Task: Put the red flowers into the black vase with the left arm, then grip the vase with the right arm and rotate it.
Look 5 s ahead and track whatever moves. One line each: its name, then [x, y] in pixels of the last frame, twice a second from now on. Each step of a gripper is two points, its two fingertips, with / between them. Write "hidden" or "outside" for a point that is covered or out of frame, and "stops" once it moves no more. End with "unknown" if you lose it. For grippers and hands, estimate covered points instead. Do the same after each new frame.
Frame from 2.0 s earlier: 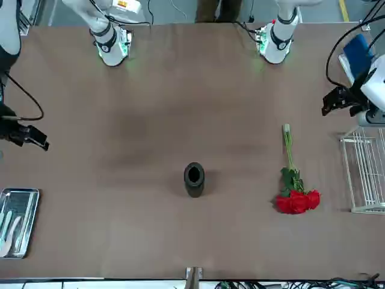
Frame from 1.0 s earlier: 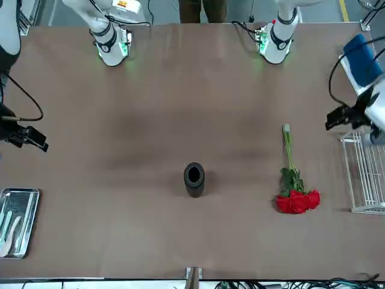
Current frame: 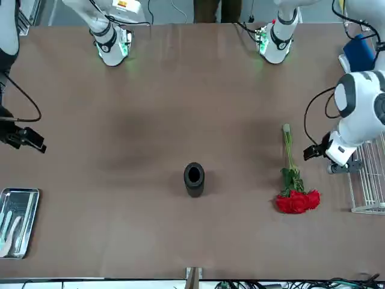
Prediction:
red rose bouquet: [295, 182] [295, 182] [295, 182] [296, 182] [296, 182] [302, 183] [307, 185] [321, 185] [337, 184] [354, 183] [336, 173]
left gripper: [44, 153]/[45, 146] [43, 152]/[44, 145] [41, 151]/[42, 144] [40, 151]/[41, 144] [40, 151]/[41, 144] [40, 151]/[41, 144] [36, 151]/[38, 144] [35, 150]/[37, 144] stops
right gripper: [305, 160]/[309, 153] [299, 161]/[304, 154] [293, 162]/[300, 156] [289, 163]/[297, 158] [288, 165]/[295, 161] [292, 165]/[297, 162] [293, 168]/[298, 164] [304, 170]/[308, 166] [316, 172]/[320, 167] [328, 174]/[332, 168] [306, 168]/[311, 163]

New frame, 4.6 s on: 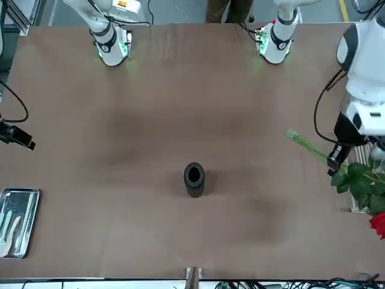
red rose bouquet: [357, 183] [331, 170] [305, 157] [279, 144] [258, 147] [237, 149] [216, 152] [211, 153] [209, 154] [206, 153] [204, 153]
left gripper: [32, 150]/[34, 143] [32, 150]/[34, 143] [32, 150]/[34, 143] [32, 149]/[34, 143] [31, 149]/[33, 142] [30, 148]/[32, 141] [29, 148]/[31, 141] [28, 147]/[30, 140] [35, 146]/[36, 139] [41, 145]/[42, 138] [47, 144]/[48, 137]
right gripper: [331, 175]/[334, 169] [300, 167]/[305, 162] [269, 159]/[275, 156] [238, 151]/[245, 149] [223, 154]/[231, 152] [209, 156]/[216, 154] [194, 158]/[201, 157] [192, 160]/[199, 158] stops

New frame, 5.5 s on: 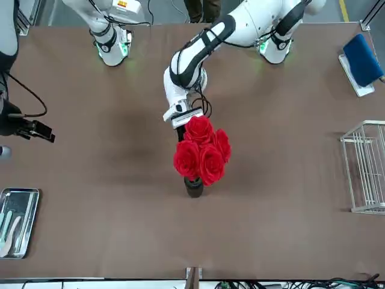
red rose bouquet: [202, 153] [201, 155] [199, 156] [197, 160] [205, 158] [210, 156] [209, 154] [209, 151] [209, 149] [209, 152] [205, 152]
right gripper: [189, 161]/[196, 160] [190, 165]/[197, 163] [188, 166]/[198, 163] [185, 170]/[203, 164] [186, 173]/[205, 166] [187, 175]/[206, 167] [185, 173]/[205, 165] stops

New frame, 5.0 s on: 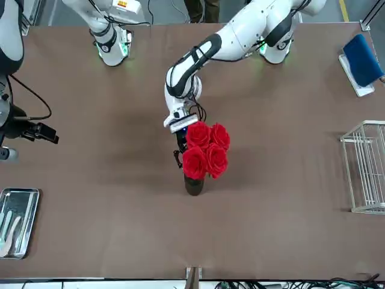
red rose bouquet: [205, 152] [203, 152] [201, 159] [199, 165] [199, 168] [200, 164] stops
left gripper: [57, 144]/[58, 137] [57, 144]/[58, 137] [57, 144]/[58, 137] [58, 144]/[58, 137] [58, 144]/[59, 137] [58, 144]/[59, 137] [61, 144]/[61, 137] [64, 145]/[64, 138] [71, 147]/[72, 140] [98, 158]/[99, 150] [142, 170]/[143, 160]
right gripper: [185, 171]/[204, 163] [183, 170]/[203, 163] [184, 171]/[203, 162] [184, 171]/[203, 162] [183, 169]/[202, 160] [179, 164]/[198, 155] [178, 151]/[196, 141] [178, 135]/[195, 126] [189, 124]/[206, 112] [227, 134]/[247, 119] [275, 158]/[289, 143]

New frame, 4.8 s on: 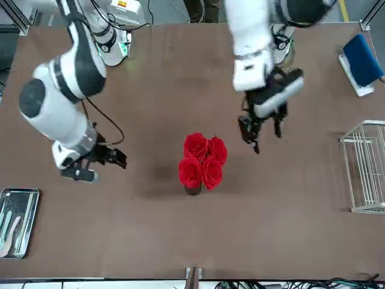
red rose bouquet: [202, 162] [202, 162] [202, 162] [202, 162] [203, 162] [202, 163] [200, 159] [193, 157] [193, 152] [194, 142] [192, 129]
black vase: [194, 178] [194, 178] [194, 178] [194, 178] [194, 178] [194, 178] [193, 178] [200, 176] [193, 174] [189, 167] [188, 159]
left gripper: [125, 169]/[126, 159] [168, 172]/[169, 161] [183, 172]/[183, 160] [189, 171]/[189, 158] [194, 172]/[193, 158] [196, 175]/[195, 160] [196, 176]/[195, 161] [196, 175]/[196, 161] [194, 172]/[194, 159] [194, 163]/[186, 153] [196, 152]/[180, 148]
right gripper: [258, 153]/[280, 137] [301, 166]/[302, 152] [323, 149]/[319, 138] [319, 138]/[316, 128] [322, 114]/[321, 106] [325, 100]/[325, 93] [334, 104]/[333, 97] [328, 111]/[327, 104] [331, 117]/[330, 110] [333, 120]/[332, 112] [334, 119]/[333, 112]

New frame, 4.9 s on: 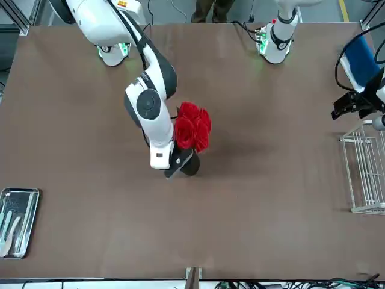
red rose bouquet: [192, 131] [194, 121] [194, 124] [195, 127] [194, 130] [192, 134] [190, 137] [188, 140] [187, 142] stops
black vase: [188, 158] [185, 161] [185, 165] [185, 169] [185, 172] [184, 173] stops
left gripper: [196, 152]/[180, 147] [196, 154]/[176, 152] [196, 158]/[176, 156] [196, 162]/[176, 159] [195, 166]/[175, 163] [194, 168]/[174, 164] [193, 169]/[173, 165] [192, 171]/[172, 165] [192, 171]/[172, 165] [193, 172]/[170, 164] [194, 171]/[168, 162]

